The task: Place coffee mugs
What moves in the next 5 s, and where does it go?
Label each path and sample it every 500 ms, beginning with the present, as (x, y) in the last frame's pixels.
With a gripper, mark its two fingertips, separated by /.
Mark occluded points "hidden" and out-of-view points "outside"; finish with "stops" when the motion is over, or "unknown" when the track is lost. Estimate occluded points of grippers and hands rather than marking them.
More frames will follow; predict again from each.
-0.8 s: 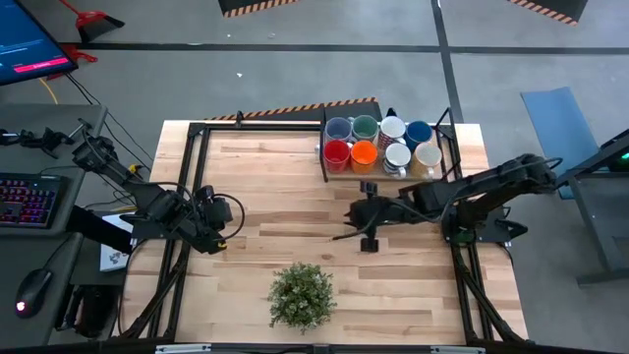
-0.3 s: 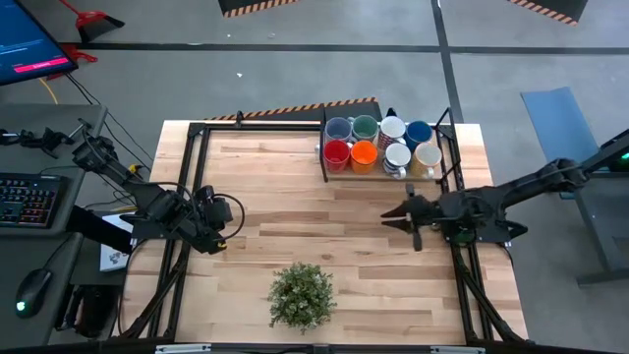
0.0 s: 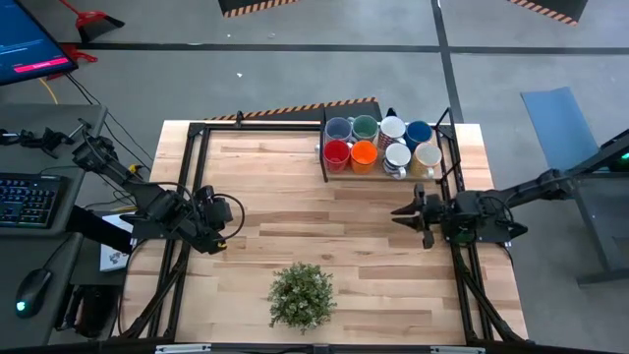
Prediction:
robot's left gripper: (232, 219)/(232, 219) (232, 219)/(232, 219) (232, 219)/(232, 219) (232, 219)/(232, 219) (241, 208)/(241, 208) (252, 193)/(252, 193) (239, 182)/(239, 182) (243, 189)/(243, 189) stops
robot's right gripper: (392, 219)/(391, 215) (396, 212)/(395, 208) (394, 204)/(394, 200) stops

